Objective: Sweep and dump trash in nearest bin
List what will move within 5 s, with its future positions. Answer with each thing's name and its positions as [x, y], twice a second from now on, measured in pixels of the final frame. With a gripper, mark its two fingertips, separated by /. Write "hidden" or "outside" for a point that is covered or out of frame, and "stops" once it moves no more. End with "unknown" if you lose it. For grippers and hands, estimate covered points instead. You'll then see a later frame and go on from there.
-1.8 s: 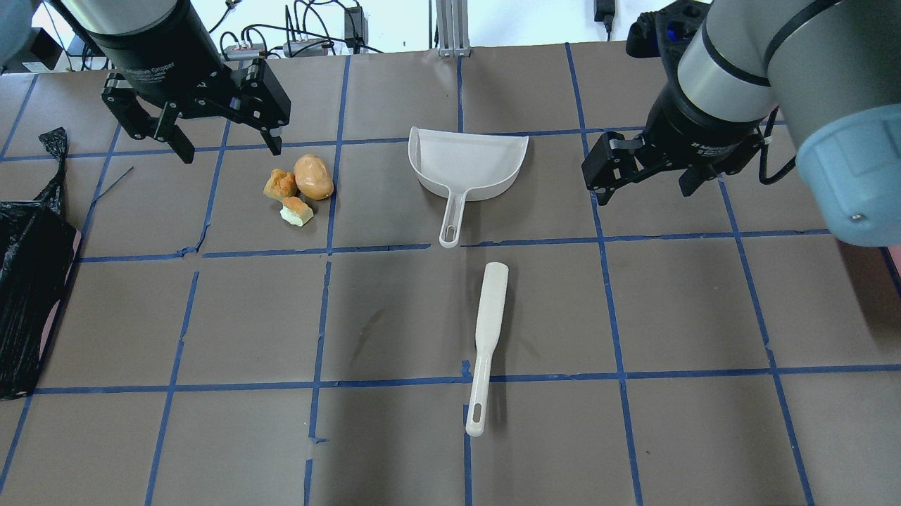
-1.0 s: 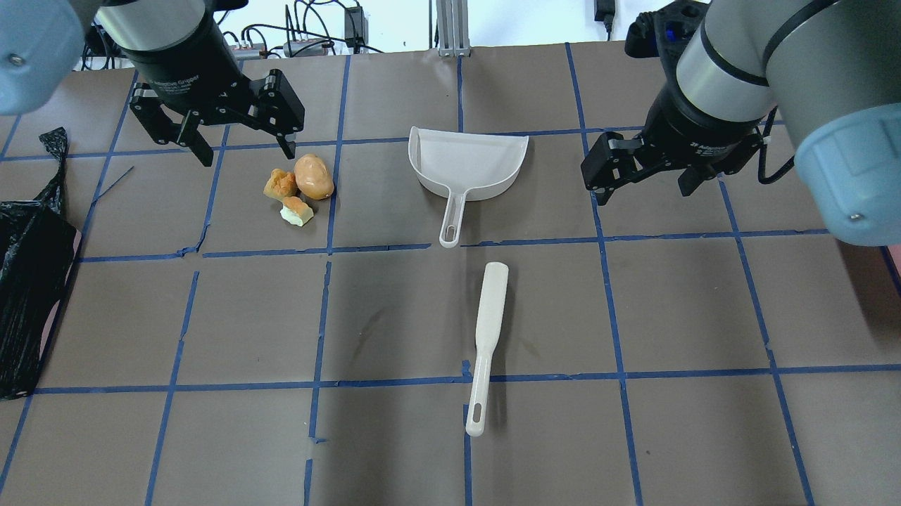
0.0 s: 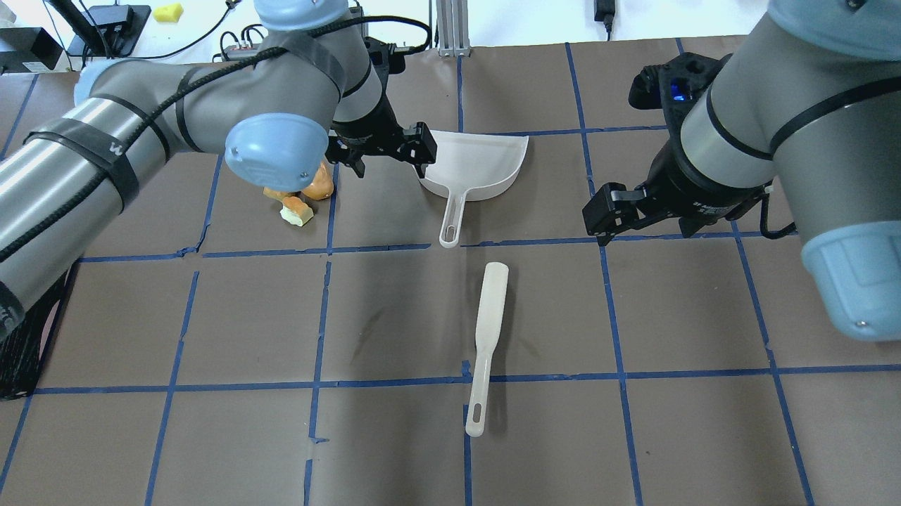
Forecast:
white dustpan: [466, 170] [466, 170] [466, 170] [466, 170] [468, 170] [468, 162] [458, 136] [399, 125] [325, 134] [255, 156] [224, 177]
robot's left gripper: [366, 174]/[421, 173] [415, 196]/[466, 198] [433, 225]/[485, 224] [438, 233]/[487, 232] [443, 233]/[485, 233] [455, 228]/[473, 228] [434, 198]/[452, 199] [350, 179]/[368, 183] [247, 183]/[262, 191] [156, 202]/[167, 212] [111, 219]/[118, 231]
robot's right gripper: [603, 238]/[680, 231] [644, 189]/[722, 182] [674, 153]/[753, 145] [691, 148]/[769, 140] [689, 147]/[767, 139] [688, 148]/[767, 140] [688, 150]/[767, 142] [680, 155]/[758, 149] [607, 177]/[686, 181] [542, 243]/[622, 248] [509, 303]/[584, 311]

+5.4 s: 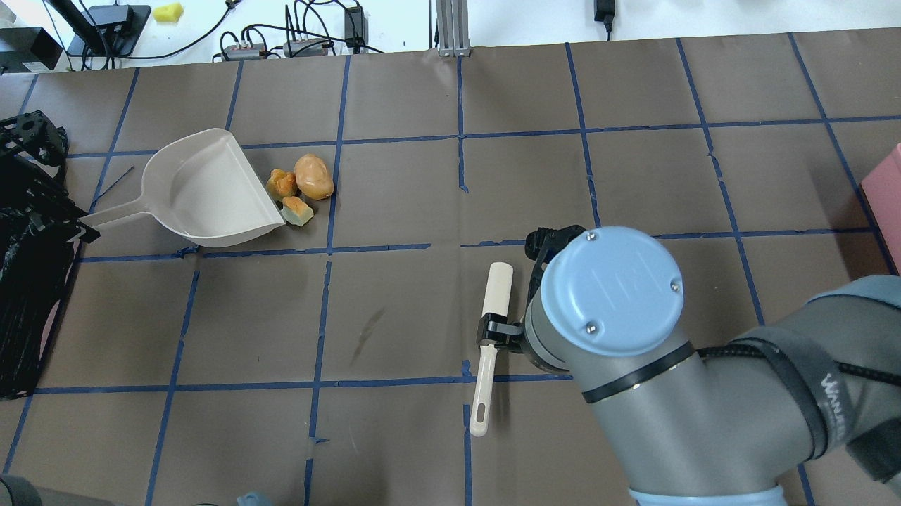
white dustpan: [201, 193] [194, 207] [199, 206] [208, 205] [206, 208] [211, 211] [215, 212] [218, 214] stops
white hand brush: [491, 343] [491, 343] [491, 343] [491, 343] [491, 343] [491, 343] [491, 343] [491, 342] [474, 322] [431, 273] [394, 241]
robot's left gripper: [96, 229]/[100, 241] [86, 231]/[88, 244] [96, 222]/[96, 235] [106, 216]/[106, 230] [106, 216]/[105, 231] [114, 219]/[113, 233] [118, 221]/[116, 235] [122, 222]/[121, 236] [125, 223]/[123, 237] stops
robot's right gripper: [505, 340]/[576, 353] [485, 358]/[552, 373] [475, 367]/[539, 379] [476, 380]/[539, 392] [469, 380]/[528, 392] [459, 388]/[517, 399] [461, 389]/[513, 399] [477, 390]/[496, 394] [468, 370]/[485, 373] [428, 311]/[445, 311] [380, 250]/[396, 247]

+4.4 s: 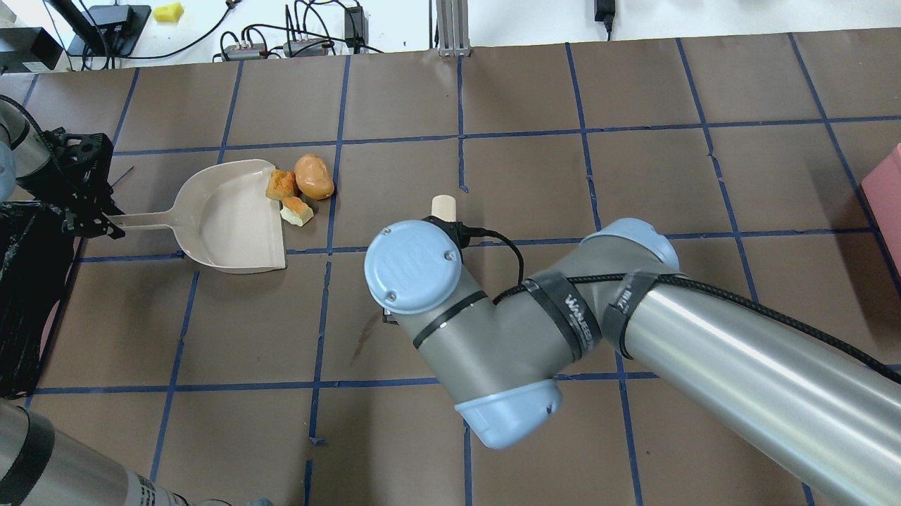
white dustpan: [222, 216] [223, 216] [224, 216] [226, 216] [227, 215] [230, 215] [237, 212] [244, 202] [214, 186] [146, 182] [43, 206]
white hand brush: [438, 278] [401, 247] [363, 216] [321, 197] [266, 213] [248, 209] [287, 183] hidden hidden [466, 270] [491, 333]
round brown bread roll: [314, 177] hidden hidden hidden hidden hidden [242, 213] [250, 201] [217, 188] [145, 188] [28, 224]
golden bread chunk: [280, 184] [281, 185] [282, 186] [283, 187] hidden hidden [234, 183] [241, 171] [208, 158] [133, 157] [22, 184]
pale bread chunk with crust: [296, 211] [297, 211] [298, 212] [298, 212] hidden hidden [265, 241] [273, 230] [246, 210] [178, 201] [68, 225]
robot's left gripper: [128, 226]/[126, 240] [131, 225]/[129, 239] [131, 224]/[129, 238] [133, 223]/[131, 237] [134, 222]/[132, 236] [135, 222]/[133, 236] [145, 227]/[143, 240] [152, 221]/[152, 235] [128, 222]/[130, 236] [55, 245]/[59, 257] outside
robot's right gripper: [437, 323]/[454, 323] [389, 259]/[405, 256] [356, 227]/[370, 224] [341, 224]/[355, 220] [282, 245]/[296, 241] [259, 251]/[274, 248] [303, 207]/[318, 203] [366, 202]/[382, 198] [419, 243]/[436, 239] [467, 322]/[485, 317] [496, 388]/[515, 385]

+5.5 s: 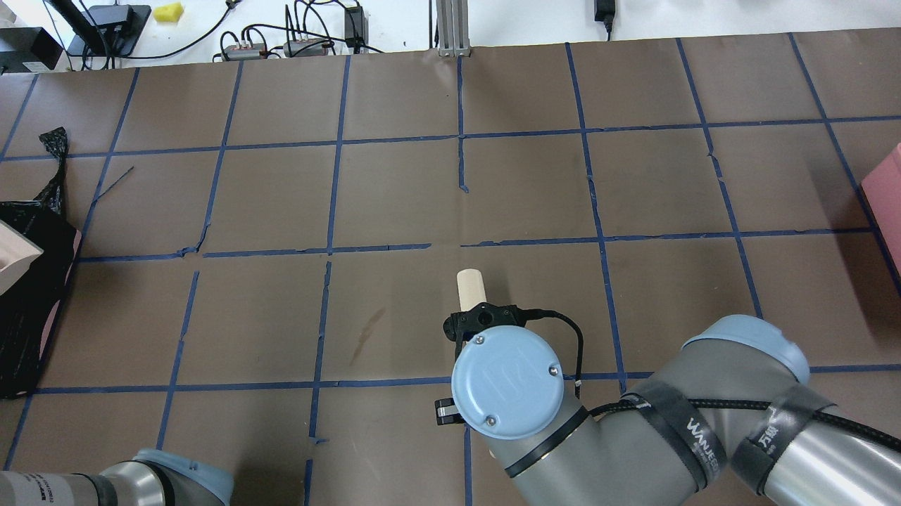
white hand brush: [484, 360] [465, 352] [464, 352] [466, 353] [468, 352] [474, 350] stops
robot's right gripper: [483, 410]/[502, 407] [466, 400]/[483, 397] [465, 397]/[482, 394] [465, 399]/[483, 397] [466, 401]/[483, 399] [457, 401]/[491, 399] [447, 378]/[501, 373] [446, 321]/[510, 316] [477, 249]/[546, 247] [581, 159]/[659, 160] [620, 150]/[700, 150]

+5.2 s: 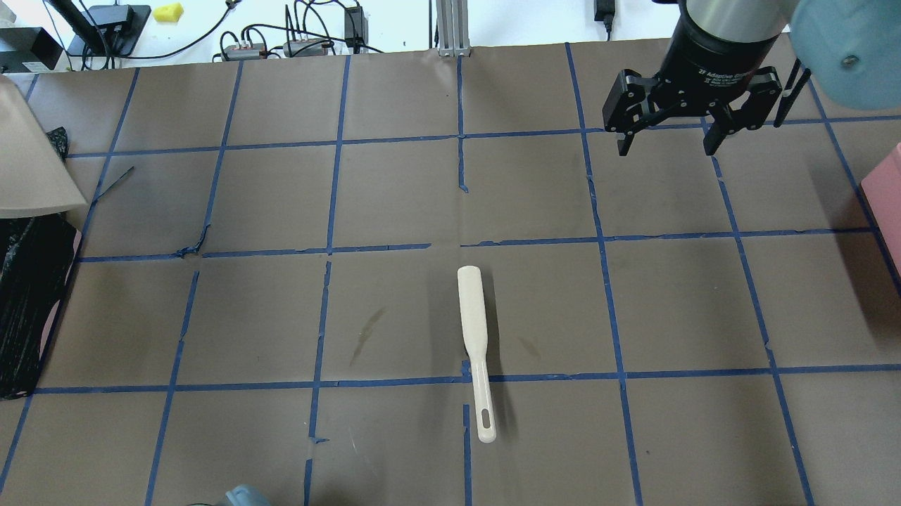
white dustpan: [6, 157] [107, 135] [211, 124] [292, 122] [366, 129] [422, 140] [451, 153] [464, 157] [466, 166] stops
white hand brush: [477, 350] [478, 350] [481, 350] [482, 350] [484, 350] [488, 349] [515, 349] [525, 349] stops
robot's left gripper: outside outside [122, 152]/[138, 165] [227, 158]/[245, 165] [322, 172]/[341, 174] [403, 183]/[422, 182] [439, 201]/[457, 199] [459, 205]/[477, 203] [457, 215]/[476, 213] [415, 196]/[465, 188] [304, 186]/[365, 178]

